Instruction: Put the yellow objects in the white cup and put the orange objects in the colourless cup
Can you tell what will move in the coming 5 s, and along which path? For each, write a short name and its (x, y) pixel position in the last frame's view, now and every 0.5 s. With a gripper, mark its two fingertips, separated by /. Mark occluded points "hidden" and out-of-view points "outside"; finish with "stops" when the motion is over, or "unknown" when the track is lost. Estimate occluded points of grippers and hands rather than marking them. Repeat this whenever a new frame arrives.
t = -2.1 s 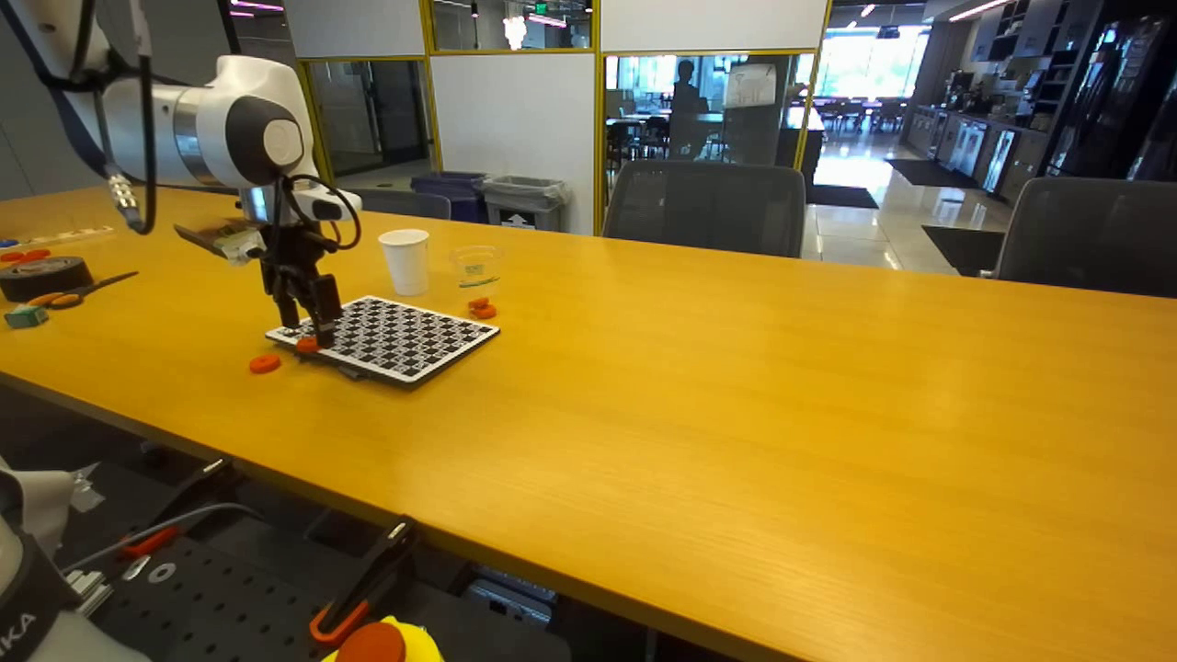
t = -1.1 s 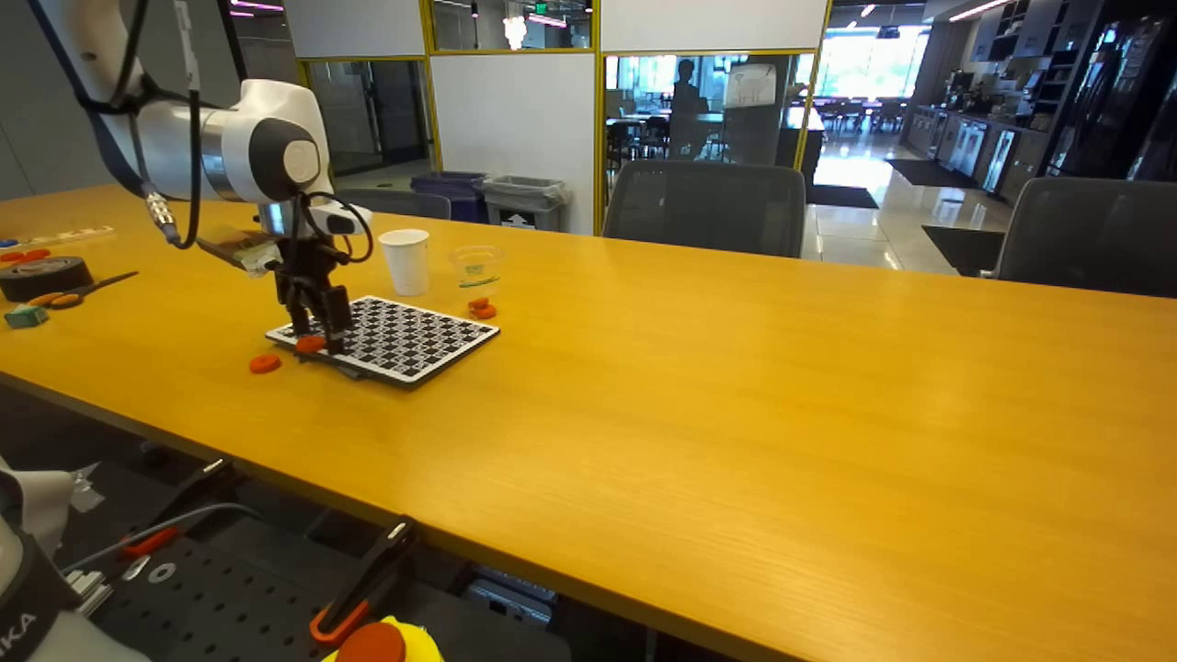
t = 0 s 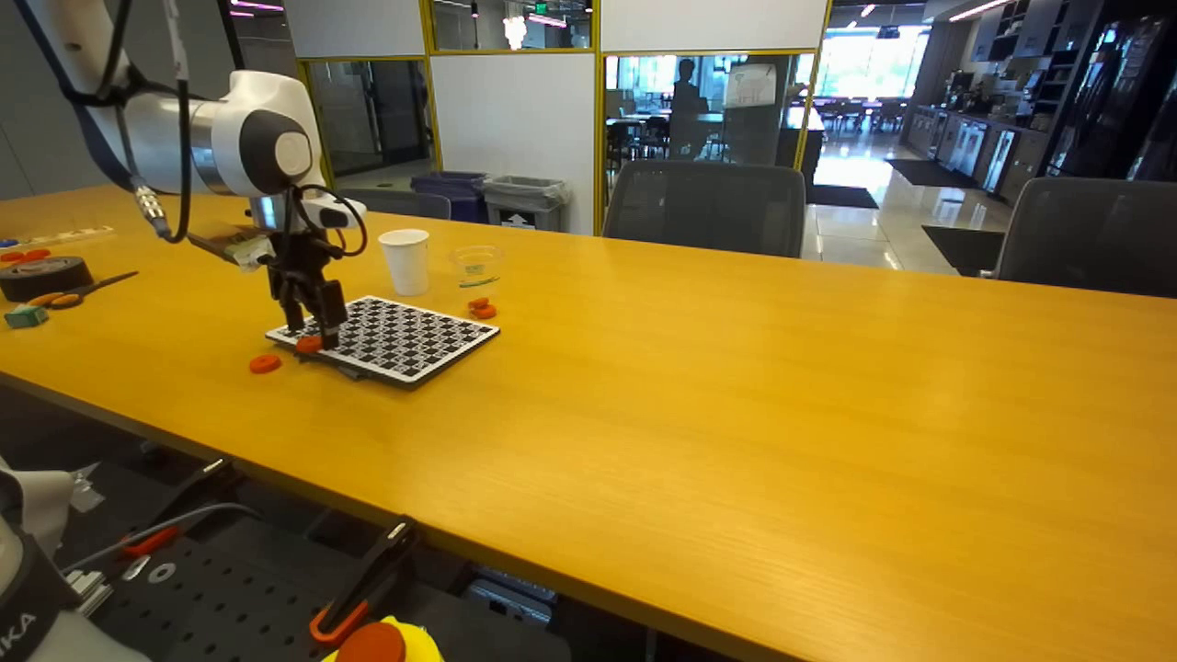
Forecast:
orange disc: (311, 344) (311, 344) (311, 343) (330, 326) (387, 277) (438, 238) (465, 245) (484, 291) (482, 301) stops
gripper: (330, 346)/(298, 329) (329, 349)/(298, 333) (323, 347)/(308, 340) (332, 334)/(318, 327) (392, 272)/(377, 267) (455, 240)/(439, 236) (478, 249)/(461, 245) (491, 252)/(465, 246) (481, 241)/(444, 233) (389, 245)/(353, 237) (304, 287)/(269, 276)

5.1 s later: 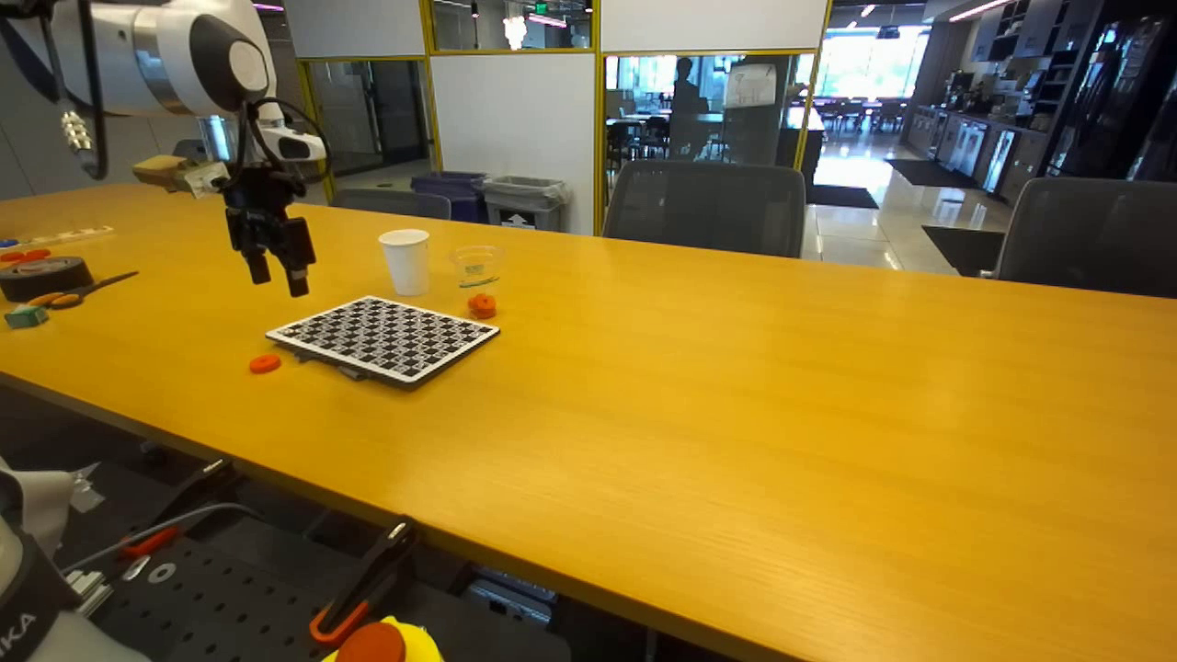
orange disc: (265, 364) (265, 364) (265, 364) (265, 364) (265, 364) (264, 364) (261, 364) (263, 362) (259, 331) (330, 277) (396, 231)
gripper: (300, 293)/(265, 282) (291, 333)/(257, 317) (290, 354)/(256, 336) (286, 363)/(252, 345) (276, 367)/(241, 348) (274, 368)/(239, 349) (272, 371)/(251, 360) (272, 368)/(256, 360) (270, 337)/(255, 331) (326, 272)/(310, 269) (413, 232)/(396, 230)

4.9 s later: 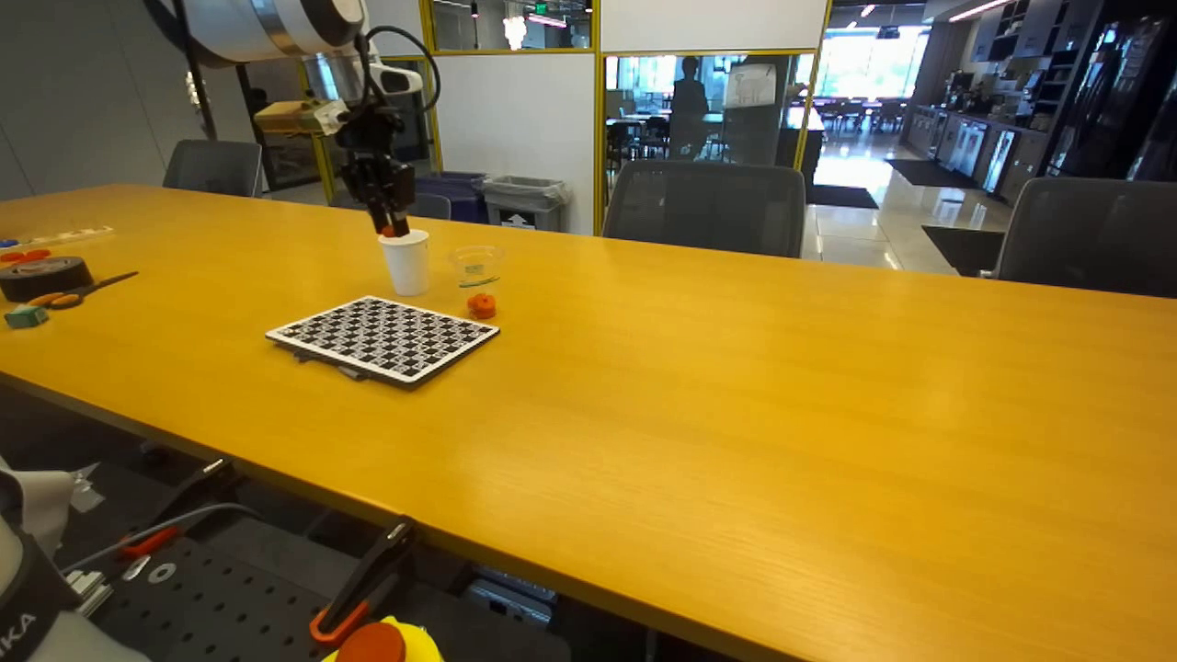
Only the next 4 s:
orange disc: (392, 230) (428, 237) (464, 244) (473, 267) (476, 289) stops
gripper: (404, 234)/(387, 232) (457, 240)/(439, 238) (479, 248)/(461, 247) (491, 252)/(465, 249) (489, 245)/(450, 241) (433, 226)/(388, 226) (353, 237)/(295, 236) (270, 186)/(197, 190) (213, 123)/(124, 127)

